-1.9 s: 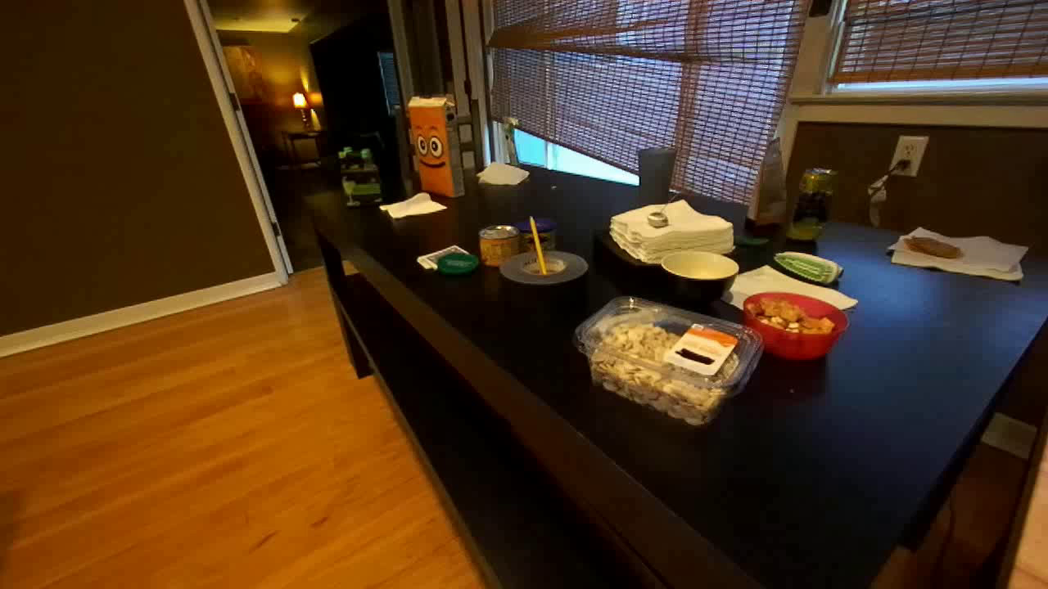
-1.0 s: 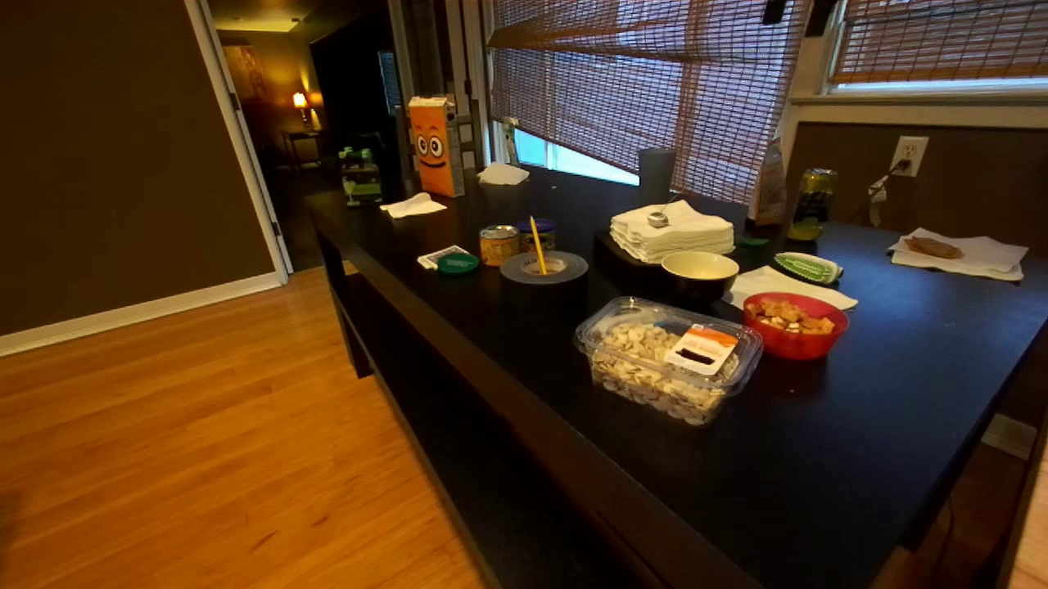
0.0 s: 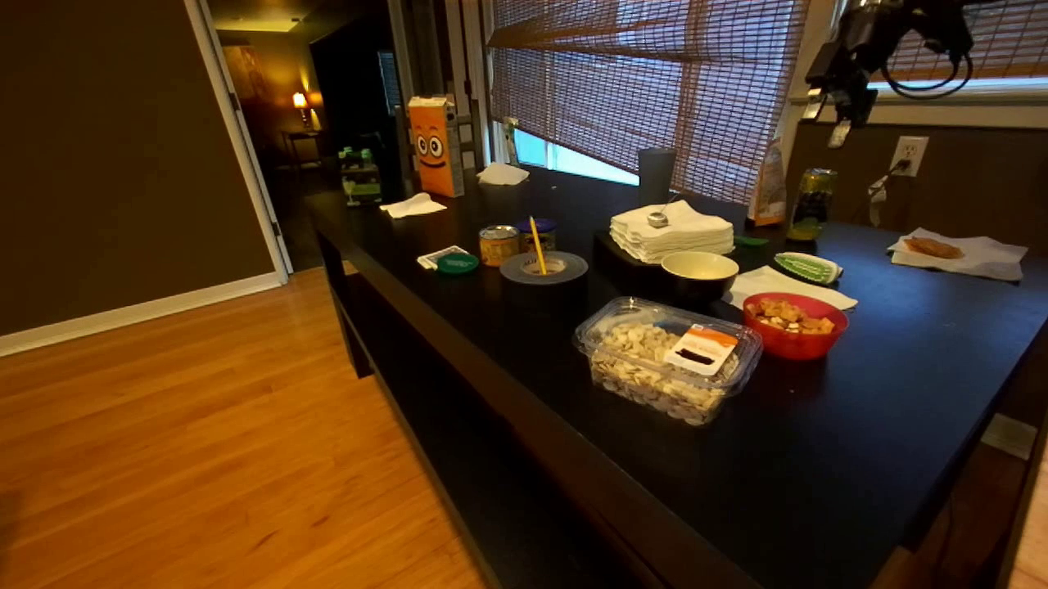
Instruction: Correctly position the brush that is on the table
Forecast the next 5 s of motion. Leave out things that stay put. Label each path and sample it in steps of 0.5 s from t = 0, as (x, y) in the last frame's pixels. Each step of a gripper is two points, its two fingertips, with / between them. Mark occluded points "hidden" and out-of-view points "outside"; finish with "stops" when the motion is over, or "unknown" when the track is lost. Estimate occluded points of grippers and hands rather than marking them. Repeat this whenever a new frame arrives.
gripper: (837, 150)/(812, 125) (822, 160)/(796, 135) (828, 177)/(798, 162) (850, 215)/(820, 195) (844, 242)/(814, 224) (831, 255)/(799, 240) (829, 257)/(798, 241) (832, 259)/(801, 247) (844, 264)/(815, 258) (848, 268)/(821, 264) (846, 271)/(819, 266)

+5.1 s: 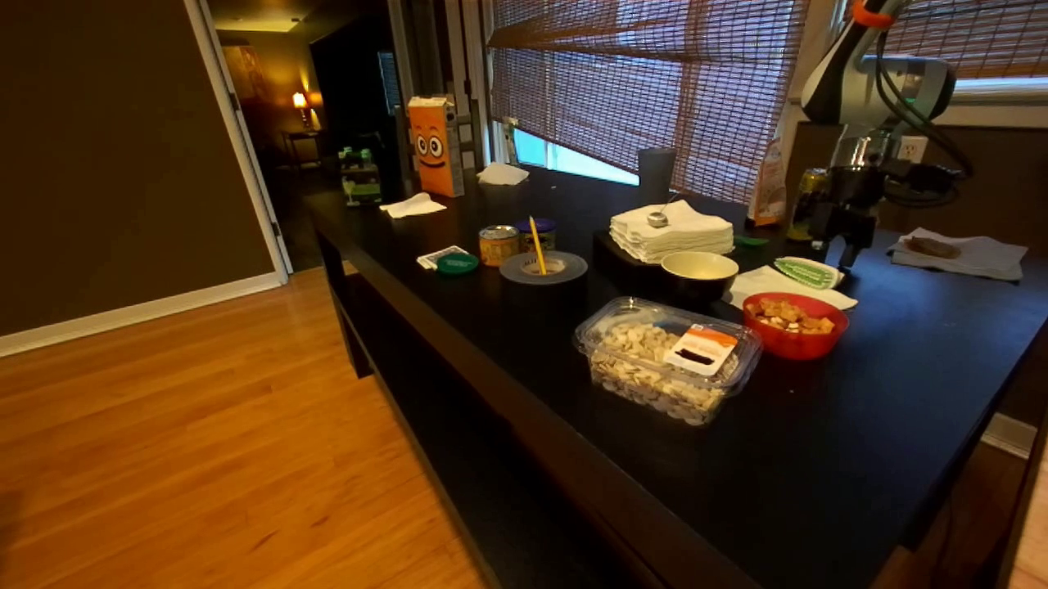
green and white scrub brush: (809, 273) (809, 273) (809, 273) (810, 272) (810, 272) (813, 270) (816, 266) (822, 253) (832, 241) (867, 236) (882, 226)
gripper: (847, 272)/(820, 267) (850, 271)/(822, 263) (849, 272)/(819, 262) (847, 276)/(817, 267) (844, 280)/(815, 272) (830, 279)/(816, 276) (823, 276)/(816, 274) (819, 267)/(812, 265) (841, 242)/(832, 242) (882, 231)/(872, 236) (893, 195)/(883, 203)

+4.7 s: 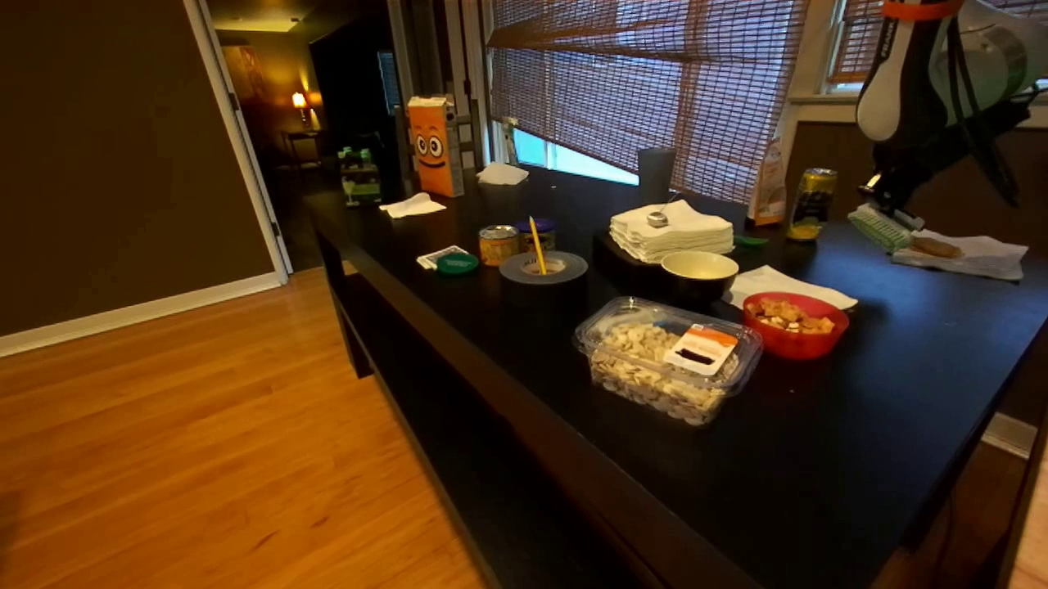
green and white scrub brush: (884, 227) (880, 224) (884, 225) (890, 226) (892, 229) (873, 238) (858, 249) (853, 257) stops
gripper: (894, 212)/(884, 218) (887, 202)/(878, 210) (892, 200)/(882, 209) (885, 188)/(876, 199) (893, 192)/(886, 204) (871, 204)/(865, 216) (853, 217)/(848, 229) (850, 228)/(846, 239) (851, 218)/(839, 248) (850, 209)/(833, 254) (855, 195)/(838, 242)

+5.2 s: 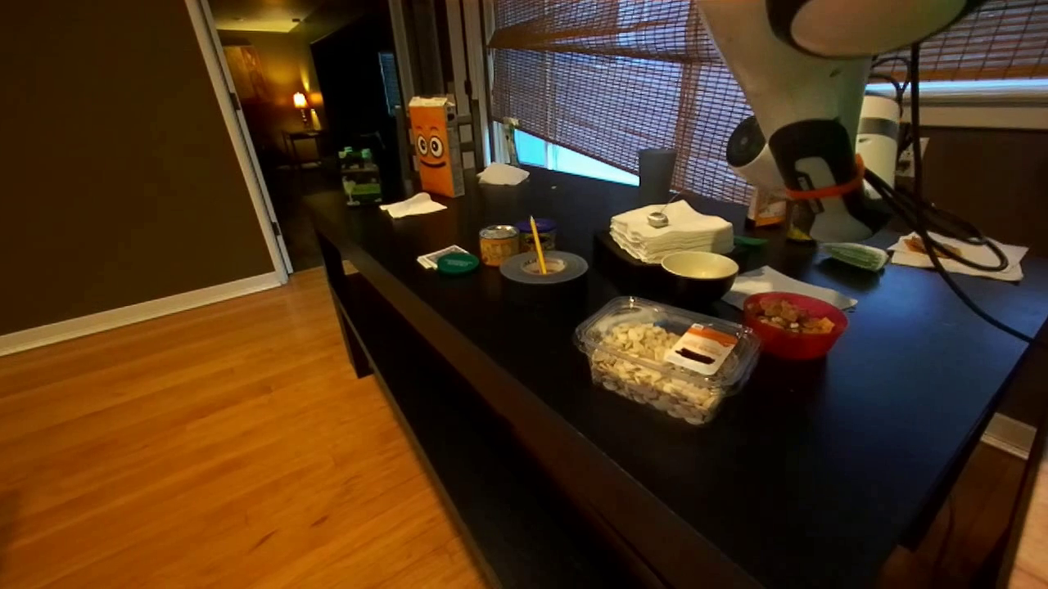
gripper: (861, 183)/(847, 231) (863, 175)/(854, 220) (883, 172)/(878, 211) (873, 191)/(870, 221) (853, 218)/(854, 232) (847, 225)/(850, 229) (851, 225)/(848, 229) (867, 227)/(859, 225) (871, 230)/(866, 220) (868, 240)/(861, 231) (867, 251)/(859, 243)

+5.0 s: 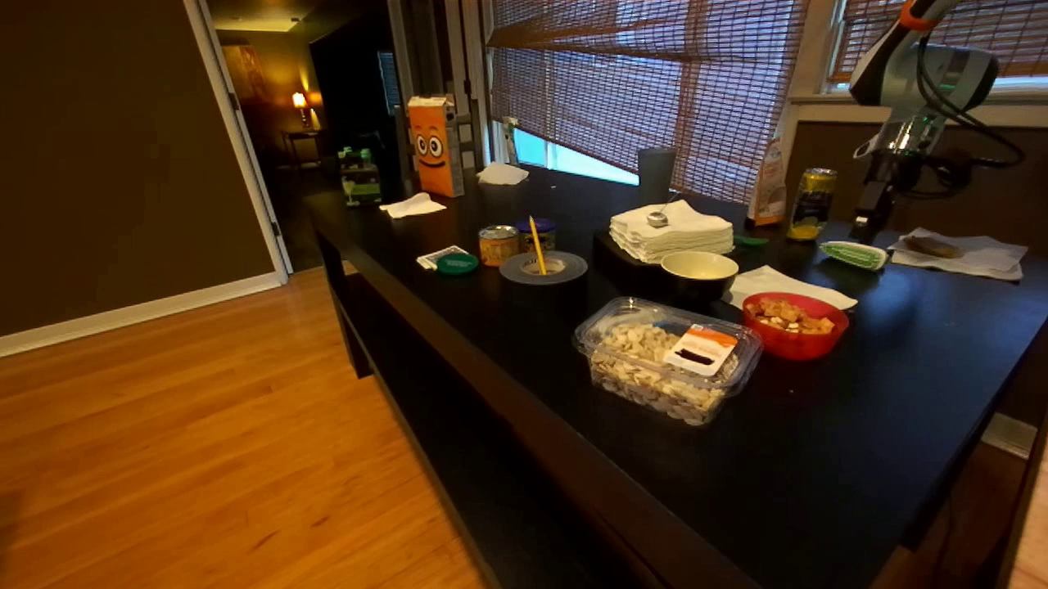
green and white scrub brush: (853, 257) (853, 257) (853, 257) (853, 257) (853, 257) (853, 257) (854, 256) (856, 256) (852, 254) (838, 236) (851, 213)
gripper: (867, 251)/(859, 243) (864, 255)/(857, 246) (865, 255)/(858, 245) (874, 253)/(868, 241) (872, 261)/(865, 249) (869, 265)/(862, 254) (867, 264)/(861, 257) (859, 264)/(857, 261) (853, 264)/(852, 263) (833, 238)/(831, 239) (842, 202)/(839, 207)

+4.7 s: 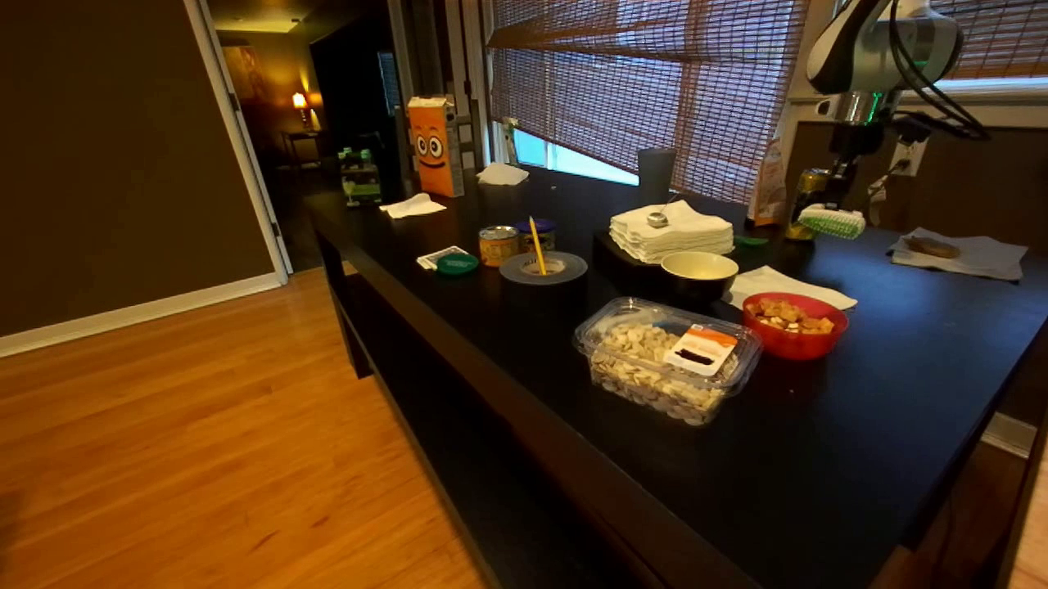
green and white scrub brush: (832, 221) (869, 206) (879, 210) (887, 216) (891, 223) (882, 232) (892, 236) (886, 239) hidden hidden hidden
gripper: (831, 219)/(829, 222) (864, 193)/(862, 199) (908, 174)/(905, 182) (886, 202)/(885, 211) (886, 207)/(883, 217) (880, 207)/(874, 217) (909, 205)/(902, 217) (904, 207)/(898, 219) (879, 217)/(874, 229) stops

